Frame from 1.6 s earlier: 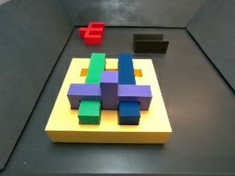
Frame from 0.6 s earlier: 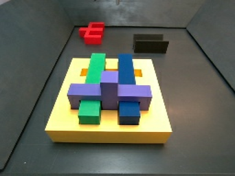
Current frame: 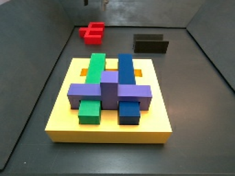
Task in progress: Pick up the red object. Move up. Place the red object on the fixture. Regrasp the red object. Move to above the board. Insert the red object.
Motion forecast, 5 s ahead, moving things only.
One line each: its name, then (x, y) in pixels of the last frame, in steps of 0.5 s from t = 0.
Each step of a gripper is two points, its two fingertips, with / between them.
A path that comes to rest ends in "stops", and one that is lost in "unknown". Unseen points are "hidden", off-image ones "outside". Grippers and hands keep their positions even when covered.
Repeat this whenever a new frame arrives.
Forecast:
white two-finger gripper: (104, 10)/(86, 5) (95, 14)/(82, 7) (86, 17)/(78, 10) (82, 24)/(80, 15) (79, 27)/(82, 18) (77, 30)/(82, 21) (79, 33)/(83, 24) (78, 36)/(83, 26) (79, 35)/(84, 26) stops

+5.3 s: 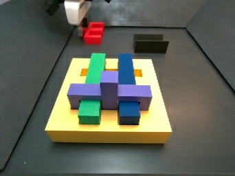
red three-pronged block: (93, 33) (92, 32) (92, 32) (90, 33) (90, 33) (89, 25) (92, 21) (95, 23) (99, 24) (101, 25) (108, 25)
white two-finger gripper: (80, 36)/(85, 27) (81, 34)/(84, 28) (81, 34)/(83, 29) (80, 34)/(82, 29) (79, 34)/(82, 29) (78, 26)/(81, 22) (80, 21)/(83, 17) (83, 20)/(87, 16) (87, 20)/(90, 16) (90, 19)/(92, 15) (97, 19)/(97, 15)

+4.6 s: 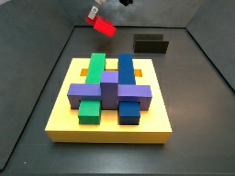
red three-pronged block: (102, 25) (109, 25) (117, 25) (122, 22) (127, 19) (130, 16) (134, 16) (139, 15) (143, 20) (147, 25) (150, 31)
white two-finger gripper: (90, 18)/(92, 15) (99, 19)/(98, 16) (107, 20)/(103, 16) (115, 18)/(108, 15) (124, 14)/(115, 13) (131, 11)/(120, 10) (138, 9)/(126, 9) (144, 9)/(132, 9) (150, 13)/(137, 13) (153, 18)/(141, 19) (157, 24)/(145, 24)

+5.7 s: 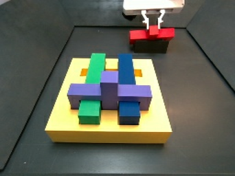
white two-finger gripper: (159, 29)/(148, 29) (168, 29)/(143, 29) (175, 27)/(149, 27) (178, 23)/(151, 23) (180, 19)/(154, 19) (182, 18)/(155, 19) (183, 19)/(154, 20) (183, 20)/(154, 21) (180, 24)/(152, 25) (175, 28)/(148, 27) (171, 29)/(145, 28)

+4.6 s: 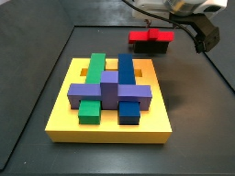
red three-pronged block: (151, 37) (151, 37) (151, 37) (151, 37) (151, 37) (151, 37) (151, 36) (152, 37) (152, 37) (158, 9) hidden
white two-finger gripper: (174, 29)/(148, 28) (170, 30)/(145, 28) (168, 31)/(143, 29) (166, 35)/(142, 33) (165, 37)/(141, 35) (164, 37)/(141, 36) (160, 36)/(148, 35) (161, 37)/(148, 36) (161, 37)/(149, 36) outside outside

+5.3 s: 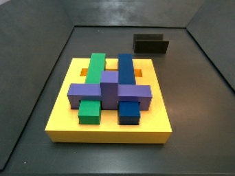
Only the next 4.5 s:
red three-pronged block: hidden hidden (132, 0) (118, 0) (117, 4) (115, 31) (114, 42) (113, 42) (112, 40) (111, 39)
white two-finger gripper: outside outside outside outside outside (125, 27)/(105, 28) (124, 33)/(105, 33) (123, 33)/(104, 34) (122, 31)/(103, 32) (120, 30)/(101, 31)

